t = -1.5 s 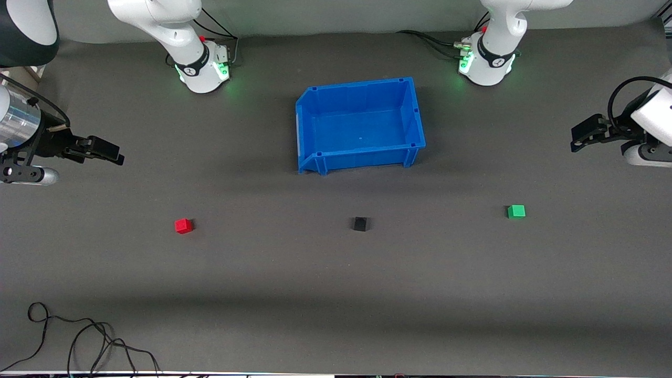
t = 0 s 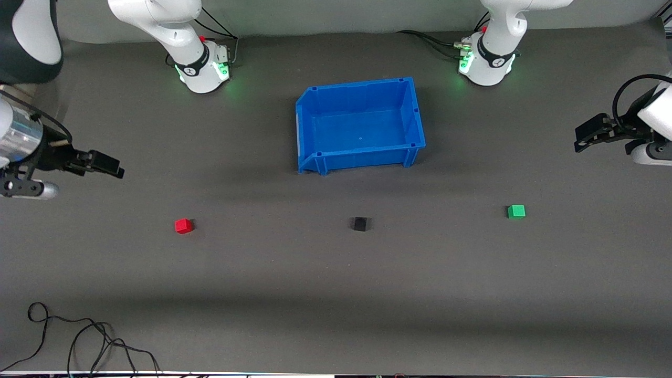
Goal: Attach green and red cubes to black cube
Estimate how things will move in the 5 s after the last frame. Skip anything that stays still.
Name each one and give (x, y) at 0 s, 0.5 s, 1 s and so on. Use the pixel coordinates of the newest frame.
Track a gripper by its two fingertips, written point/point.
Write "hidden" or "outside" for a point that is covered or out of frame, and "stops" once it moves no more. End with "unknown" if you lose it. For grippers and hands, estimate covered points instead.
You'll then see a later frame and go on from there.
red cube: (184, 226) (184, 226) (184, 226) (184, 226) (184, 226) (184, 226) (184, 226) (184, 226) (177, 224) (196, 222) (222, 221)
green cube: (516, 211) (516, 211) (516, 211) (516, 211) (516, 211) (516, 211) (516, 211) (516, 211) (516, 211) (493, 215) (463, 220)
robot's left gripper: (578, 148)/(625, 151) (603, 149)/(648, 144) (629, 158)/(643, 132) (600, 175)/(598, 142) (562, 196)/(557, 166) (543, 214)/(537, 186) (528, 222)/(522, 196) (525, 223)/(519, 198) (520, 220)/(516, 203) (524, 221)/(520, 210) (483, 229)/(481, 217)
robot's right gripper: (87, 173)/(122, 175) (107, 211)/(141, 210) (139, 228)/(169, 226) (160, 239)/(187, 235) (169, 238)/(196, 234) (175, 236)/(194, 233) (179, 236)/(192, 234) (180, 236)/(191, 234) (175, 237)/(186, 235) (160, 226)/(171, 230) (203, 221)/(208, 232)

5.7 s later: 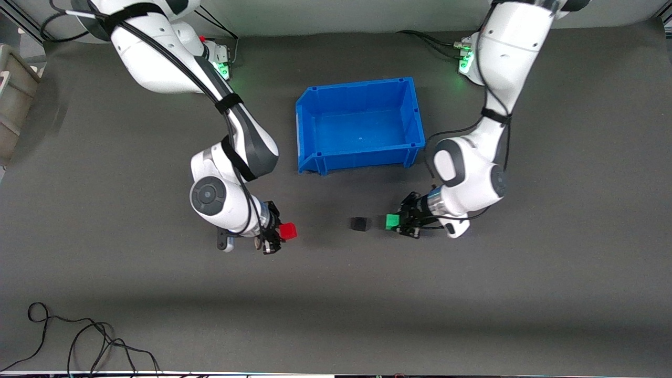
red cube: (288, 231) (317, 231) (323, 232) (328, 232) (332, 232) (334, 232) stops
green cube: (392, 222) (377, 227) (368, 226) (360, 226) stops
black cube: (360, 224) (360, 224) (353, 226) stops
robot's left gripper: (393, 230)/(393, 218) (377, 235)/(377, 224) (370, 234)/(369, 222) (362, 234)/(360, 222) (361, 240)/(358, 219) (388, 253)/(385, 225) (467, 238)/(472, 207) (539, 198)/(558, 173) (568, 167)/(598, 153) (576, 147)/(616, 144) (563, 152)/(606, 153)
robot's right gripper: (282, 228)/(282, 241) (310, 227)/(310, 239) (318, 227)/(319, 238) (320, 229)/(320, 241) (323, 229)/(324, 240) (326, 230)/(326, 241) (329, 228)/(330, 239) (330, 227)/(330, 250) (283, 215)/(293, 246) (155, 176)/(183, 201) (76, 164)/(111, 174)

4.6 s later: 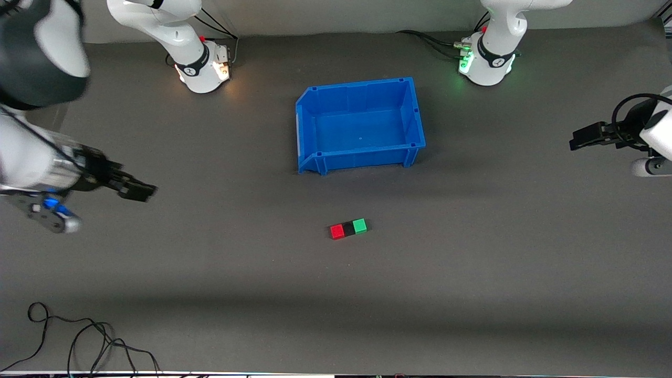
robot's left gripper: (573, 146)/(615, 144) (561, 154)/(604, 155) (559, 156)/(603, 157) (570, 155)/(616, 155) stops
robot's right gripper: (124, 170)/(155, 191) (69, 168)/(104, 175) (70, 165)/(104, 167) (58, 162)/(94, 164) (55, 165)/(91, 167) (57, 162)/(93, 165) (69, 162)/(105, 164) stops

